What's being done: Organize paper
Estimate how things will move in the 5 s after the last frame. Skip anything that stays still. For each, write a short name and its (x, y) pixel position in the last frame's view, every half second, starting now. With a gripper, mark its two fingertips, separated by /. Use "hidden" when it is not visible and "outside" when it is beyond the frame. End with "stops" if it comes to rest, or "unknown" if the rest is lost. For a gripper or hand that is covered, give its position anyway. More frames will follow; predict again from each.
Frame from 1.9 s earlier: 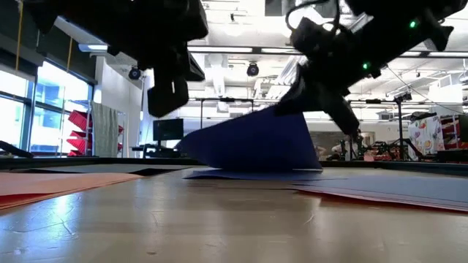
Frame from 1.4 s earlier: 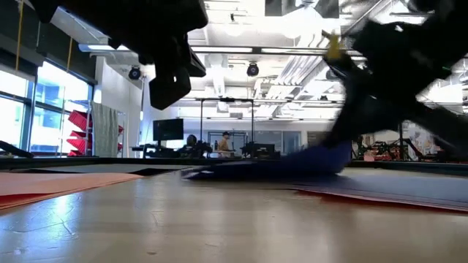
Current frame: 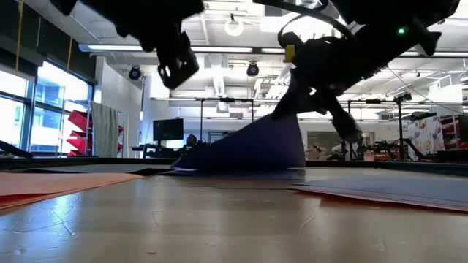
blue paper sheet: (250, 150) (238, 161) (235, 167) (233, 167) (228, 168) (224, 169) (226, 170) (229, 171) (233, 172) (237, 172) (238, 172)
robot's left gripper: (195, 55)/(195, 55) (178, 89)/(178, 89) (177, 102)/(177, 102) (178, 101)/(178, 101) (178, 101)/(178, 101) (178, 101)/(178, 101) (178, 101)/(178, 101) (178, 101)/(178, 101) (178, 101)/(178, 101) (178, 102)/(178, 102) (183, 102)/(183, 102)
robot's right gripper: (272, 117)/(272, 117) (266, 142)/(266, 142) (278, 153)/(278, 153) (270, 151)/(270, 151) (268, 155)/(268, 155) (280, 164)/(278, 162) (286, 162)/(286, 162) (283, 167)/(283, 167) (293, 180)/(287, 173) (294, 149)/(284, 141) (271, 149)/(274, 149)

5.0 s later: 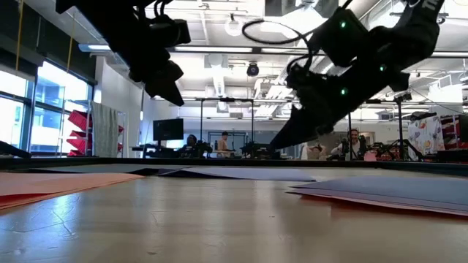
blue paper sheet: (238, 172) (246, 173) (252, 173) (259, 173) stops
robot's left gripper: (183, 102)/(183, 102) (183, 105)/(183, 105) (183, 106)/(183, 106) (182, 105)/(182, 105) (176, 98)/(176, 98) (183, 92)/(183, 92) (206, 74)/(206, 74) stops
robot's right gripper: (271, 149)/(274, 149) (286, 180)/(287, 177) (299, 182)/(300, 179) (298, 162)/(299, 159) (299, 105)/(300, 107) (409, 88)/(391, 98) (381, 170)/(375, 166) (382, 190)/(382, 189) (376, 131)/(376, 131) (397, 150)/(393, 154) (411, 179)/(406, 179)

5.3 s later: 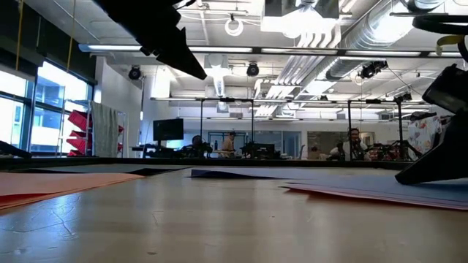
blue paper sheet: (399, 186) (392, 186) (386, 186) (381, 170) (378, 128) (381, 94) (387, 66) (384, 59) (366, 81) (349, 103) (310, 118)
purple paper sheet: (396, 190) (390, 191) (384, 192) (382, 192) (385, 190) stops
robot's left gripper: (207, 76)/(207, 76) (207, 76)/(207, 76) (207, 76)/(207, 76) (207, 76)/(207, 76) (206, 76)/(206, 76) (220, 66)/(218, 66) outside outside/(332, 31) (329, 31)/(329, 32) (288, 79)/(288, 79) (251, 76)/(251, 76)
robot's right gripper: (404, 188)/(402, 188) (400, 169)/(400, 169) (380, 159)/(375, 155) (358, 200)/(355, 194) (353, 149)/(353, 148) outside outside outside outside (343, 71)/(327, 70) (325, 21)/(314, 26)

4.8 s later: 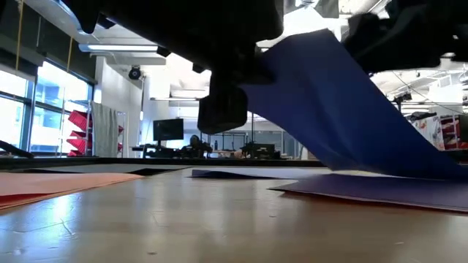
blue paper sheet: (338, 117) (288, 122) (263, 137) (249, 150) (263, 145) (272, 142) (272, 143) (279, 144) (297, 144) (315, 143) (301, 147)
robot's left gripper: (273, 77)/(273, 77) (232, 85)/(232, 85) (224, 115)/(224, 115) (193, 158)/(193, 158) (225, 136)/(225, 136) (226, 135)/(226, 135) (225, 136)/(225, 136) (221, 133)/(220, 136) (229, 137)/(229, 149) (224, 122)/(224, 122) (196, 124)/(196, 124)
robot's right gripper: (343, 69)/(322, 64) (329, 14)/(320, 26) (353, 90)/(348, 96) (353, 92)/(349, 98) (354, 113)/(337, 106) (282, 135)/(282, 102) (270, 121)/(270, 117) (304, 116)/(304, 116) (328, 66)/(328, 66) (335, 89)/(335, 89) (316, 148)/(316, 148)

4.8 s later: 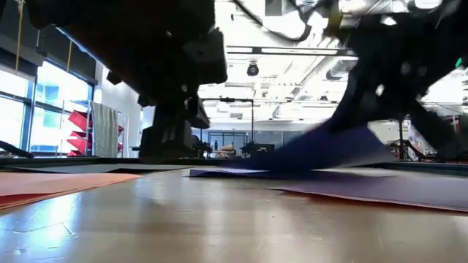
blue paper sheet: (259, 173) (259, 173) (259, 173) (259, 173) (259, 173) (259, 173) (259, 173) (260, 173) (260, 173) (266, 173) (276, 174)
blue paper sheet: (316, 151) (278, 141) (254, 152) (254, 172) (265, 169) (268, 166) (264, 166) (263, 168) (261, 169) (266, 171) (277, 172)
purple paper sheet: (386, 190) (386, 190) (386, 190) (386, 190) (386, 190) (386, 190) (385, 190) (383, 189) (381, 188) (387, 187) (397, 189)
robot's left gripper: (208, 123)/(208, 123) (187, 114)/(187, 114) (174, 81)/(174, 81) (175, 82)/(175, 82) (175, 82)/(175, 82) (177, 84)/(177, 84) (177, 87)/(177, 87) (183, 91)/(183, 91) (183, 92)/(183, 92) (188, 104)/(188, 104) (189, 105)/(189, 105)
robot's right gripper: (328, 132)/(328, 132) (291, 137)/(291, 136) (254, 127)/(254, 127) (315, 164)/(315, 164) (309, 162)/(309, 162) (311, 167)/(311, 167) (313, 177)/(313, 177) (309, 178)/(307, 173) (309, 177)/(306, 172) (311, 179)/(304, 165) (334, 146)/(323, 131)

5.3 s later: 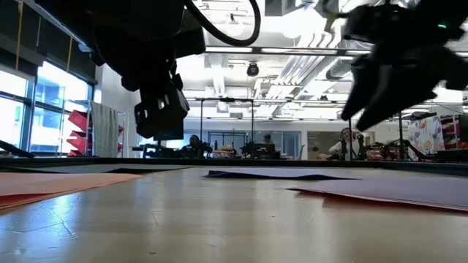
blue paper sheet: (278, 175) (280, 175) (282, 175) (272, 175) (272, 175) (270, 175) (268, 175) (268, 175) (267, 175) (259, 173) (258, 173)
blue paper sheet: (278, 172) (280, 173) (282, 173) (273, 173) (272, 173) (270, 173) (268, 173) (268, 173) (267, 172) (259, 171) (258, 171)
purple paper sheet: (398, 190) (411, 195) (428, 201) (434, 204) (429, 203) stops
robot's left gripper: (188, 107)/(188, 107) (257, 128)/(257, 128) (258, 161)/(258, 161) (252, 150)/(252, 150) (211, 134)/(211, 134) (199, 172)/(200, 172) (200, 172)/(200, 172) (211, 130)/(211, 130) (218, 166)/(218, 166) (214, 171)/(214, 171) (206, 170)/(206, 170)
robot's right gripper: (358, 130)/(344, 120) (430, 194)/(405, 191) outside outside (387, 158)/(386, 156) (347, 182)/(348, 181) (345, 179)/(345, 179) (359, 150)/(361, 149) (324, 176)/(328, 175) (316, 183)/(319, 180) (316, 181)/(319, 177)

